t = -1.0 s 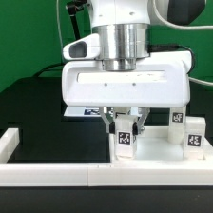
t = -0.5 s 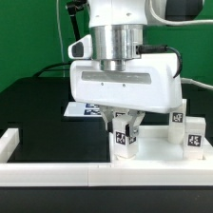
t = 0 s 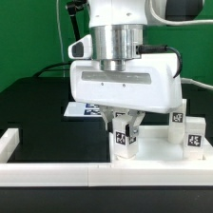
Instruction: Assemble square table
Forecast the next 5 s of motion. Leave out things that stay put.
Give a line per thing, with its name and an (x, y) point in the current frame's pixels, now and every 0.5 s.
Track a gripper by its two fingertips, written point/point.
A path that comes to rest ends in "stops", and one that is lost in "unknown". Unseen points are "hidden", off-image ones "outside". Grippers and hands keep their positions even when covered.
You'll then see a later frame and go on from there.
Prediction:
gripper: (116, 132)/(133, 134) (116, 132)/(128, 135) (124, 130)/(123, 135) (125, 129)/(139, 138) (115, 131)/(146, 136) (114, 132)/(143, 135) (122, 132)/(135, 135) (133, 133)/(131, 138) (131, 131)/(132, 140) (119, 132)/(142, 139) (110, 134)/(147, 135)

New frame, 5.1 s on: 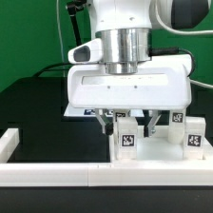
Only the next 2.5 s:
white table leg: (128, 139) (125, 139) (125, 139) (126, 140) (124, 140) (123, 139)
gripper: (110, 134)/(147, 136) (120, 134)/(135, 136) (126, 134)/(134, 138) (129, 135)/(128, 140) (131, 135)/(125, 140) (133, 133)/(121, 142)

